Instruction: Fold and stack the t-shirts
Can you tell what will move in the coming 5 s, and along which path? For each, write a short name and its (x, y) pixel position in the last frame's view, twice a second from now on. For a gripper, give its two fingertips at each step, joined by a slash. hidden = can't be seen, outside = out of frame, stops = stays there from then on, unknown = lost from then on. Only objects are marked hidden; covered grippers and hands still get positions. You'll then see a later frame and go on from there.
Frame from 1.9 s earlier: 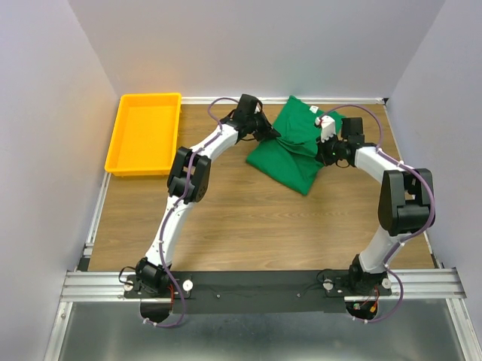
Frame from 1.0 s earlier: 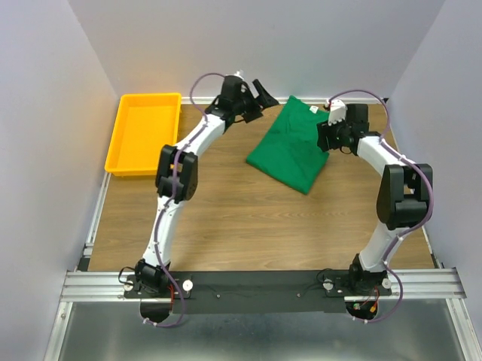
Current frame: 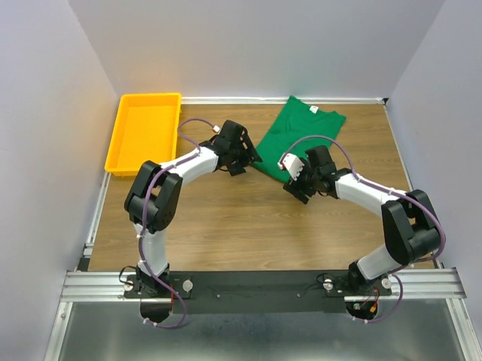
green t-shirt: (297, 144) (297, 144) (297, 144) (297, 144) (300, 148) (303, 168) (305, 152) (311, 147) (315, 147) stops
robot's left gripper: (246, 170)/(261, 161) (256, 161)/(256, 161) (257, 161)/(257, 161) (259, 161)/(259, 161) (259, 167)/(259, 167) (255, 177)/(255, 177) (283, 126)/(283, 126) (303, 112)/(303, 112) (303, 118)/(303, 118) (303, 113)/(303, 113) (305, 112)/(305, 112)
robot's right gripper: (295, 195)/(304, 179) (295, 196)/(304, 180) (300, 198)/(307, 182) (300, 194)/(304, 185) (299, 195)/(299, 195) (300, 211)/(300, 211) (324, 165)/(324, 165) (334, 154)/(334, 154) (345, 153)/(345, 153) (346, 147)/(346, 147) (348, 146)/(348, 146)

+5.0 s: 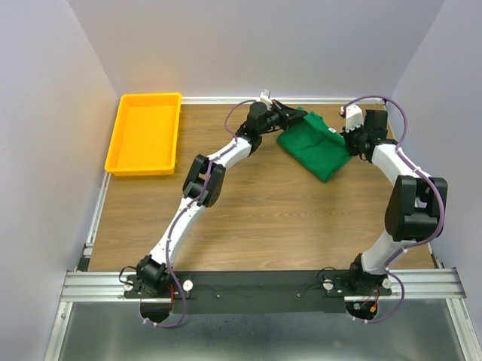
green t-shirt: (316, 146) (316, 146) (317, 145) (320, 143) (325, 140) (325, 141) (325, 143) (318, 162) (302, 197) stops
robot's left gripper: (305, 112)/(305, 112) (305, 115)/(306, 109) (284, 114)/(287, 109) (275, 125)/(279, 122) (268, 138)/(273, 136) (210, 124)/(223, 120) (198, 144)/(213, 142) (206, 150)/(219, 151) (236, 175)/(248, 181) (260, 174)/(268, 177) (270, 178)/(275, 180)
robot's right gripper: (348, 146)/(348, 146) (349, 146)/(349, 146) (349, 145)/(349, 145) (351, 136)/(351, 136) (350, 134)/(366, 130) (316, 161)/(326, 145) (320, 165)/(327, 155) (319, 185)/(320, 184) (316, 232)/(312, 210) (331, 187)/(340, 185) (335, 184)/(343, 185)

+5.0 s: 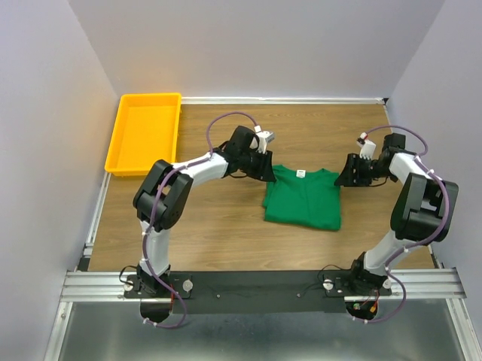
robot's left gripper: (269, 178)/(275, 180) (273, 176)/(278, 177) (276, 177)/(276, 177) (278, 174)/(278, 174) (275, 177)/(275, 177) (275, 172)/(275, 172) (275, 172)/(275, 172) (274, 171)/(274, 171) (274, 171)/(274, 171) (272, 173)/(272, 173) (267, 166)/(267, 166)
robot's right gripper: (335, 183)/(344, 185) (335, 182)/(343, 184) (335, 182)/(341, 183) (335, 180)/(340, 182) (336, 181)/(338, 181) (338, 174)/(340, 175) (336, 176)/(341, 178) (333, 181)/(339, 183) (335, 182)/(341, 183) (337, 184)/(337, 184) (340, 169)/(340, 169)

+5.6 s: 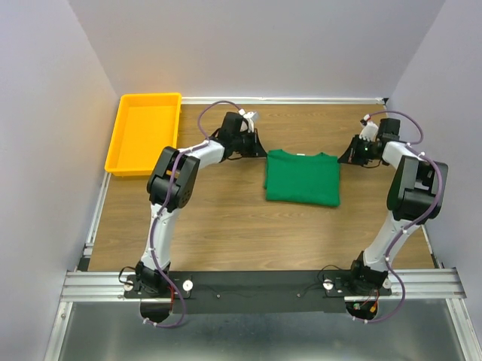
green t-shirt: (303, 178) (300, 170) (300, 170) (300, 170) (300, 169) (300, 169) (327, 157) (352, 144) (352, 144) (357, 143) (366, 141)
robot's left gripper: (266, 154)/(266, 154) (255, 141)/(263, 140) (272, 150)/(272, 150) (272, 184)/(272, 184) (251, 153)/(254, 154) (220, 136)/(226, 137) (216, 146)/(221, 147) (216, 144)/(221, 144) (198, 133)/(206, 133) (196, 143)/(204, 143) (193, 141)/(205, 141)
robot's right gripper: (339, 161)/(339, 161) (340, 145)/(350, 148) (302, 173)/(303, 173) (307, 182)/(309, 182) (326, 167)/(336, 167) (331, 174)/(337, 175) (359, 146)/(359, 146) (374, 139)/(390, 140) (304, 147)/(305, 147) (320, 155)/(320, 155) (327, 159)/(337, 155)

